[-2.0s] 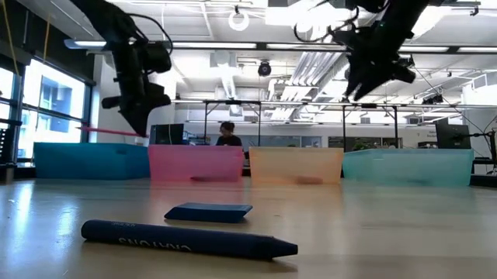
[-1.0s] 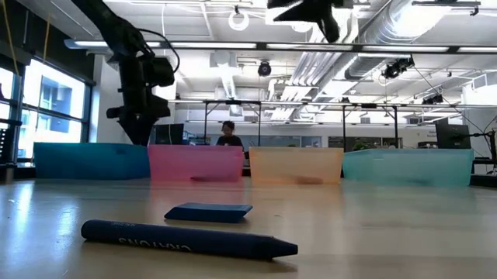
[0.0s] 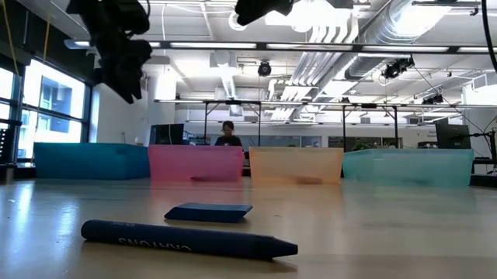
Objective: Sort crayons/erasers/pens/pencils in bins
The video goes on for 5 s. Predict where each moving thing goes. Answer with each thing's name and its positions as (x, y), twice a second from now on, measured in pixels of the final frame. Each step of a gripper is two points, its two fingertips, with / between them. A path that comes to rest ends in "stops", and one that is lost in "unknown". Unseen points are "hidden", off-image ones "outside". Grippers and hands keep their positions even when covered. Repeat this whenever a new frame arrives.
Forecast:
blue eraser: (208, 212) (208, 212) (208, 212) (208, 212) (208, 212) (208, 212) (210, 211) (210, 211) (209, 165) (200, 102) (221, 96)
robot's left gripper: (134, 102)/(141, 98) (124, 90)/(130, 82) (127, 85)/(133, 77) (127, 83)/(132, 75) (127, 83)/(132, 75) (126, 84)/(131, 75) (126, 84)/(131, 75) (118, 87)/(122, 79) (115, 88)/(120, 80) (110, 90)/(114, 82) (112, 89)/(115, 84)
robot's right gripper: (241, 14)/(243, 22) outside/(242, 11) outside/(247, 13) (226, 70)/(237, 91) (205, 154)/(220, 158) (215, 225)/(231, 214) (239, 227)/(242, 224) (239, 228)/(243, 225) (229, 184)/(233, 184) (210, 102)/(214, 103) (226, 87)/(229, 87)

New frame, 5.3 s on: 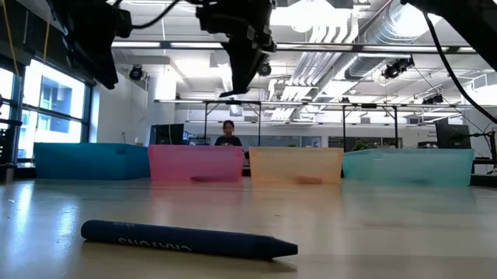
blue eraser: (234, 93) (260, 97) (272, 116) (272, 136) (273, 143) hidden hidden hidden hidden hidden hidden
robot's left gripper: (113, 89)/(116, 84) (120, 86)/(124, 82) (134, 80)/(138, 74) (135, 78)/(139, 72) (135, 78)/(139, 72) (135, 78)/(139, 72) (136, 80)/(139, 73) (173, 60)/(176, 48) (188, 46)/(188, 32) (196, 41)/(192, 24) (187, 39)/(180, 14)
robot's right gripper: (238, 91)/(241, 91) (263, 96)/(266, 95) (278, 112)/(281, 112) (276, 137)/(279, 137) (273, 141)/(279, 142) (273, 144)/(284, 145) (281, 110)/(288, 110) (290, 62)/(296, 64) (287, 39)/(291, 42) (294, 22)/(297, 26) (330, 30)/(331, 36)

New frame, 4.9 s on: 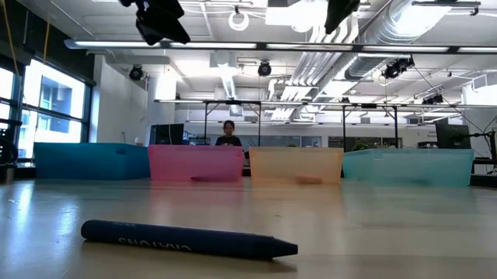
dark blue crayon: (188, 239) (188, 239) (188, 239) (188, 239) (188, 239) (188, 239) (188, 239) (178, 239) (203, 198) (249, 131) (259, 96)
robot's left gripper: (190, 42)/(184, 20) (196, 13)/outside (203, 14)/outside (181, 65)/(163, 32) (193, 139)/(168, 116) (172, 222)/(137, 248) (155, 258)/(137, 277) (134, 277)/(133, 277) (166, 232)/(166, 232) (281, 118)/(281, 118) (252, 95)/(252, 95)
robot's right gripper: (327, 30)/(328, 35) (359, 45)/(360, 51) (370, 55)/(371, 61) (367, 54)/(368, 60) (367, 57)/(367, 62) (370, 66)/(370, 70) (370, 66)/(370, 70) (379, 53)/(379, 58) (395, 25)/(394, 35) stops

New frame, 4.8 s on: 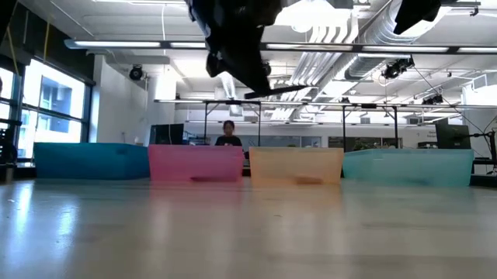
dark blue crayon: (276, 91) (233, 103) (216, 117) hidden hidden hidden hidden hidden hidden hidden hidden
robot's left gripper: (272, 96)/(272, 96) (232, 102)/(232, 102) (212, 117)/(212, 117) (208, 147)/(208, 147) (204, 160)/(204, 160) (203, 159)/(209, 158) (224, 107)/(230, 104) (220, 59)/(223, 51) (183, 52)/(183, 43) (146, 43)/(144, 38) (135, 54)/(135, 54)
robot's right gripper: (398, 25)/(397, 34) (396, 26)/(396, 35) (388, 29)/(391, 37) (378, 31)/(384, 38) (372, 29)/(380, 35) (371, 29)/(380, 35) (372, 29)/(381, 36) (367, 24)/(376, 29) (386, 14)/(395, 18) (399, 30)/(407, 34) (392, 69)/(400, 74)

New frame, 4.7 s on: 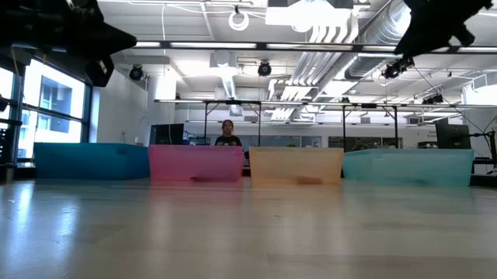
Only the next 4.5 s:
robot's left gripper: (138, 42)/(138, 42) (135, 56)/(135, 56) (137, 59)/(137, 59) (138, 61)/(138, 61) (138, 64)/(138, 64) (140, 79)/(140, 79) stops
robot's right gripper: (396, 53)/(403, 56) (393, 70)/(401, 75) (384, 79)/(390, 85) (381, 88)/(383, 96) (383, 83)/(383, 92) stops

